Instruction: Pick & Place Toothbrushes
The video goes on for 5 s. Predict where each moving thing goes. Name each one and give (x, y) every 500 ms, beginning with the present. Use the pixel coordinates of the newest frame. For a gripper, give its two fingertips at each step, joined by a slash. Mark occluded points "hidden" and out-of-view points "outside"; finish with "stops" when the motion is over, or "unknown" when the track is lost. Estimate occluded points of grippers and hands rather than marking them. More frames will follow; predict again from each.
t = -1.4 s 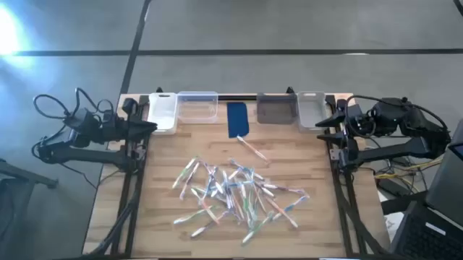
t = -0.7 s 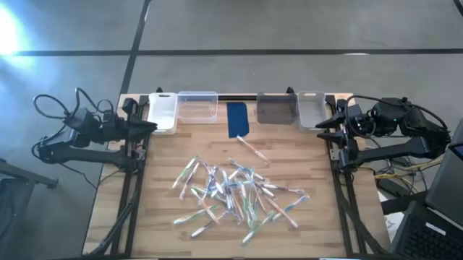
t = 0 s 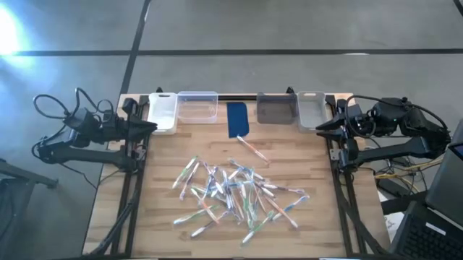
robot's right gripper: (315, 134)/(314, 130) (316, 133)/(315, 131) (310, 119)/(309, 115) (276, 92)/(278, 89) (251, 120)/(252, 118) (250, 136)/(256, 130) (246, 143)/(253, 136) (249, 150)/(256, 142) (257, 159)/(262, 152) (256, 160)/(262, 153) (247, 150)/(252, 145)

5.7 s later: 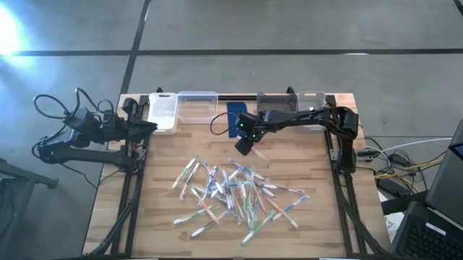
orange wrapped toothbrush: (253, 149) (253, 149) (253, 149) (253, 149) (251, 141) (272, 119) (295, 107) (306, 106) (315, 106) (315, 108) (313, 112)
robot's right gripper: (243, 144)/(247, 140) (244, 151)/(249, 146) (247, 149)/(247, 148) (247, 149)/(247, 149) (245, 145)/(246, 145) (264, 109)/(265, 109) (306, 95)/(307, 95) (311, 98)/(312, 98) (309, 103)/(310, 102) (308, 105)/(309, 105) (309, 110)/(309, 110)

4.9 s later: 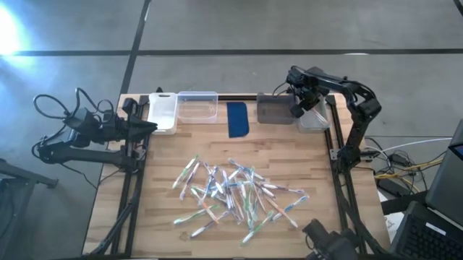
robot's right gripper: (309, 110)/(310, 109) (308, 113)/(309, 112) (307, 112)/(310, 110) (308, 109)/(313, 105) (279, 96)/(282, 93) (259, 121)/(259, 120) (261, 122)/(261, 121) (248, 117)/(248, 116) (253, 116)/(253, 115) (253, 110)/(253, 110) (267, 123)/(267, 122)

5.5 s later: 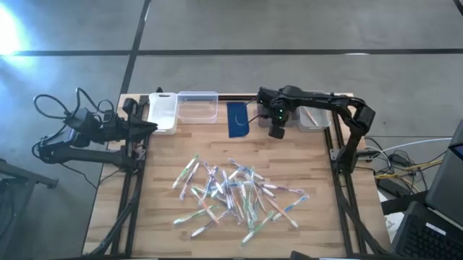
robot's right gripper: (277, 125)/(277, 125) (278, 119)/(278, 119) (278, 120)/(278, 119) (279, 113)/(279, 113) (278, 126)/(279, 125) (284, 156)/(284, 156) (285, 174)/(285, 174) (284, 180)/(285, 180) (285, 182)/(285, 182) (280, 173)/(282, 169) (283, 171)/(290, 163)

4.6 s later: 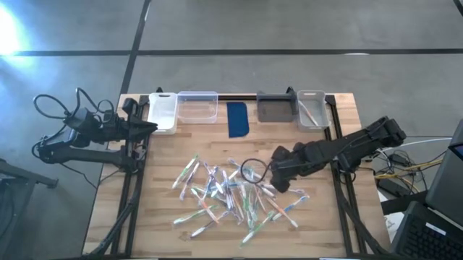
robot's right gripper: (280, 172)/(284, 166) (284, 172)/(291, 163) (288, 181)/(288, 170) (281, 187)/(282, 178) (279, 186)/(280, 177) (277, 183)/(283, 181) (276, 174)/(281, 176) (270, 180)/(275, 182) (277, 177)/(281, 179) (262, 178)/(268, 177) (265, 197)/(271, 191)

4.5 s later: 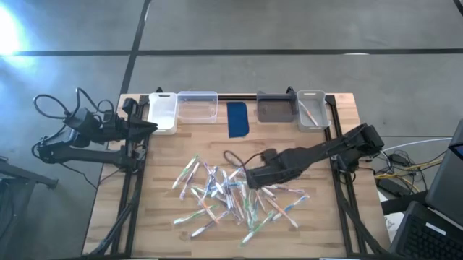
robot's right gripper: (262, 178)/(268, 177) (265, 197)/(271, 191) (267, 200)/(272, 193) (272, 198)/(274, 194) (278, 194)/(278, 194) (287, 190)/(287, 190) (287, 193)/(287, 193) (284, 204)/(284, 203) (277, 204)/(282, 199) (278, 204)/(282, 199) (276, 203)/(277, 203)

